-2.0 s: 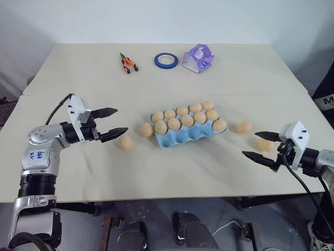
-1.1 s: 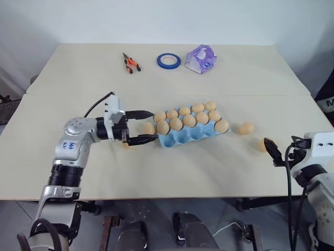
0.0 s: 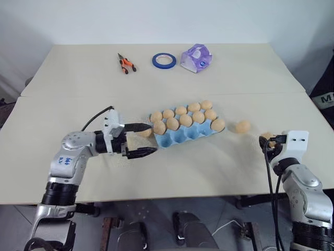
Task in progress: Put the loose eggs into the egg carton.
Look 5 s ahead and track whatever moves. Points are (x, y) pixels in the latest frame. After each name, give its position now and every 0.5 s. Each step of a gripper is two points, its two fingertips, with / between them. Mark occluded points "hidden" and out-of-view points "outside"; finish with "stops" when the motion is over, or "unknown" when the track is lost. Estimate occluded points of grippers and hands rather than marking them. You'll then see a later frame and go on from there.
brown egg: (268, 140) (235, 120) (203, 125) stops
brown egg: (243, 127) (243, 127) (244, 128) (244, 128) (244, 128) (243, 128) (243, 127) (243, 127) (243, 127) (222, 122) (195, 117)
left gripper: (152, 126)/(158, 149) (118, 134)/(130, 151) (103, 137)/(117, 153) (102, 138)/(116, 155) (104, 132)/(118, 150) (108, 126)/(121, 145) (112, 123)/(125, 143) (112, 123)/(126, 143) stops
right gripper: (260, 136)/(277, 136) (226, 119)/(244, 117) (196, 125)/(211, 122) (191, 130)/(208, 121) (215, 141)/(235, 132) (246, 156)/(267, 147) (259, 157)/(281, 149) (246, 141)/(266, 137) (233, 126)/(251, 124) (212, 124)/(229, 120) (185, 122)/(201, 116)

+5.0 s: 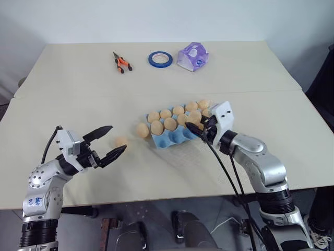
brown egg: (195, 117) (192, 131) (192, 133) stops
brown egg: (122, 143) (122, 143) (123, 143) (124, 143) (125, 143) (125, 143) (127, 142) (135, 139) (166, 133) (179, 129) (180, 135)
left gripper: (113, 126)/(127, 145) (101, 127)/(117, 143) (77, 129)/(98, 141) (93, 127)/(113, 140) (118, 118)/(137, 132) (127, 120)/(146, 133) (120, 133)/(138, 143) (130, 133)/(145, 141) (163, 126)/(176, 139) (176, 122)/(189, 136) (174, 121)/(187, 139)
right gripper: (185, 122)/(201, 116) (188, 132)/(204, 116) (212, 133)/(225, 113) (214, 144)/(223, 122) (213, 150)/(221, 127) (213, 156)/(220, 134) (213, 153)/(221, 131) (213, 151)/(222, 129) (214, 150)/(224, 129) (216, 151)/(227, 130) (216, 150)/(228, 129)

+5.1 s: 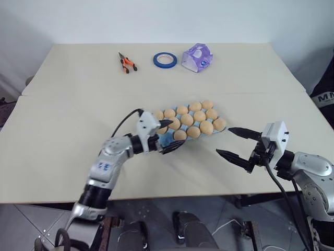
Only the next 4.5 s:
brown egg: hidden (149, 129) (150, 129) (151, 129) (151, 128) (150, 127) (151, 127) (169, 131) (169, 139) (168, 139)
left gripper: (173, 121)/(186, 140) (145, 125)/(158, 143) (121, 124)/(135, 140) (130, 119)/(143, 135) (145, 119)/(155, 133) (150, 120)/(158, 132) (152, 120)/(160, 134) (172, 120)/(178, 137) (166, 116)/(173, 137) (139, 112)/(147, 132)
right gripper: (216, 150)/(228, 129) (217, 154)/(226, 132) (217, 161)/(225, 137) (221, 167)/(228, 143) (225, 169)/(235, 146) (225, 168)/(235, 146) (225, 168)/(235, 146) (225, 167)/(236, 146) (226, 167)/(238, 146) (229, 164)/(239, 143)

